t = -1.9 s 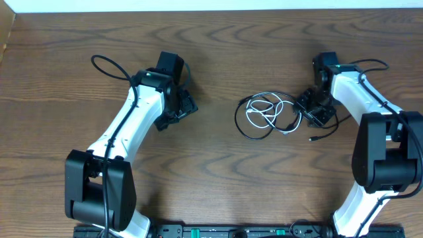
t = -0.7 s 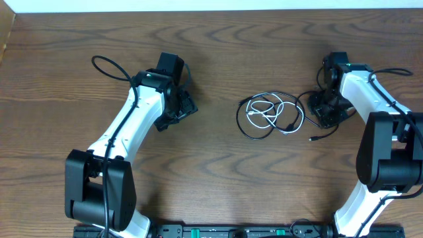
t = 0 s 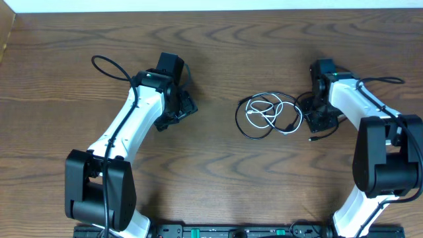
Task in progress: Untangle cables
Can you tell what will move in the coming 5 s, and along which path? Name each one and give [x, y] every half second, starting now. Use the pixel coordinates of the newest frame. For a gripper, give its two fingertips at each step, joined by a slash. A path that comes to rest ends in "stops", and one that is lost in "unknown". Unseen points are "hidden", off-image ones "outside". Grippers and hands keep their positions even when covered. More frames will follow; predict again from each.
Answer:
thin black cable: [319, 106] [314, 104] [311, 102] [311, 102] [312, 103] [316, 106] [331, 79] [318, 83] [306, 97] stops
robot's right gripper: [308, 119]/[314, 131] [339, 107]/[339, 107] [364, 70]/[376, 80] [311, 104]/[331, 114] [308, 102]/[324, 102] [317, 106]/[317, 106] [363, 44]/[363, 44] outside outside [312, 76]/[333, 75] [309, 109]/[324, 105]

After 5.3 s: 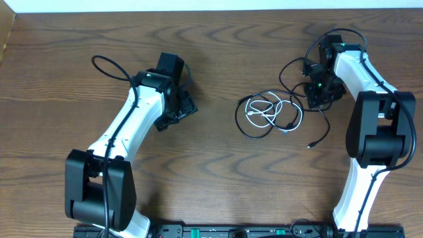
white cable: [272, 112] [272, 112] [285, 83] [283, 79] [282, 76] [280, 77] [278, 81] [277, 84] [277, 83] [275, 83] [268, 85]
black USB cable: [263, 116] [263, 116] [281, 91] [278, 103] [274, 114] [273, 119] stops
thin black cable: [307, 96] [311, 91] [329, 34] [319, 27] [309, 19] [299, 21] [288, 31] [281, 37] [278, 38] [286, 40] [312, 41]
robot's left gripper: [168, 123]/[189, 111] [168, 123]/[189, 111] [168, 123]/[189, 111] [168, 123]/[189, 111] [168, 123]/[189, 111] [168, 123]/[189, 112] [180, 121]/[202, 115] [220, 91]/[241, 97] [253, 78]/[277, 90] [263, 76]/[267, 78] [240, 78]/[241, 78]
robot's right gripper: [311, 107]/[322, 103] [316, 99]/[316, 99] [365, 19]/[365, 19] outside outside outside outside [295, 8]/[295, 8] [292, 8]/[292, 8] [290, 11]/[290, 11] [353, 37]/[353, 37]

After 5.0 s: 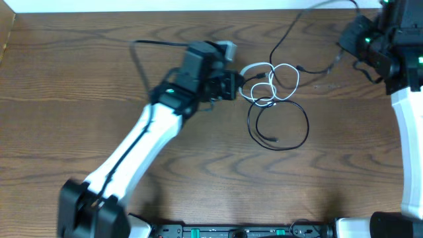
white cable: [268, 85] [202, 86] [136, 87] [101, 81] [142, 74] [160, 49] [139, 44] [118, 39] [110, 36] stops
black USB cable: [272, 120] [268, 121] [264, 123] [263, 124] [262, 125] [262, 125] [262, 125] [262, 125] [262, 125] [262, 125] [255, 122]
thin black cable: [312, 41] [314, 75] [316, 109] [304, 117] [286, 116] stops
robot's left gripper: [240, 78]/[241, 78] [202, 59]/[203, 60] [91, 60]/[92, 59] [73, 49]/[73, 48] [118, 38]/[119, 37] outside outside [35, 47]/[64, 35] [129, 49]/[156, 40] [206, 91]/[231, 93] [242, 125]/[252, 128]
robot's right gripper: [353, 37]/[353, 37] [336, 88]/[336, 88] [330, 104]/[330, 104] [306, 105]/[306, 105] [262, 96]/[287, 108] [264, 96]/[291, 108] [261, 100]/[286, 112] [260, 100]/[286, 111] [259, 100]/[284, 111] [292, 86]/[321, 97] [297, 90]/[326, 101]

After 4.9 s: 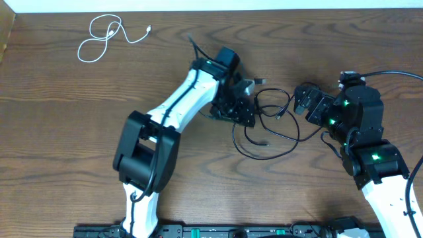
black USB cable: [262, 125] [228, 111] [194, 96] [159, 82] [123, 66] [71, 89] [69, 95] [71, 95] [72, 93] [74, 84] [75, 78]
thin black cable: [286, 116] [270, 116] [255, 116] [243, 116] stops
robot's left gripper: [237, 121]/[253, 126] [236, 114]/[237, 114] [223, 39]/[224, 39] [149, 12]/[150, 11] [83, 2]/[84, 1] outside [14, 87]/[37, 78] outside/[23, 64] [31, 98]/[47, 85] [25, 66]/[26, 65] [34, 74]/[35, 73]

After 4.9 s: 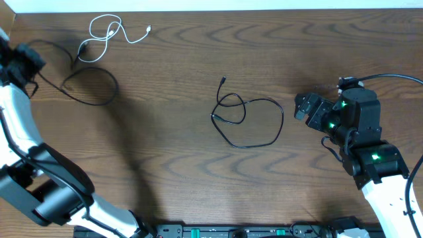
black USB cable: [76, 74] [73, 92] [71, 99] [71, 99] [71, 99] [60, 101] [53, 102] stops
robot's left gripper: [33, 58]/[34, 57] [10, 121]/[24, 98] [27, 87]/[37, 70] [110, 92]/[125, 82] [114, 95]/[126, 91] [83, 104]/[94, 101] [46, 93]/[65, 81] [25, 150]/[35, 131] [44, 156]/[53, 138] [52, 152]/[60, 134] [48, 140]/[53, 125]

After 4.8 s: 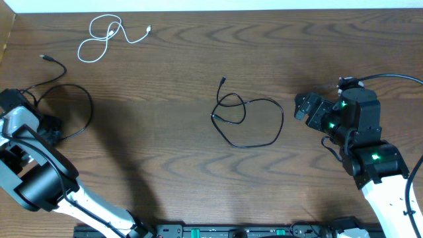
robot's left gripper: [51, 147]/[57, 132] [47, 134]/[52, 120] [15, 109]/[28, 87] [130, 82]/[146, 67] [197, 98]/[218, 92] [249, 112]/[272, 111] [266, 110]/[289, 106] [270, 104]/[278, 102] [269, 103]/[270, 103] [258, 89]/[281, 93] [266, 104]/[287, 104]
robot's right gripper: [297, 97]/[327, 109] [297, 97]/[327, 109] [297, 97]/[327, 109] [297, 96]/[327, 108] [326, 92]/[361, 104] [365, 87]/[392, 109] [360, 88]/[384, 112] stops

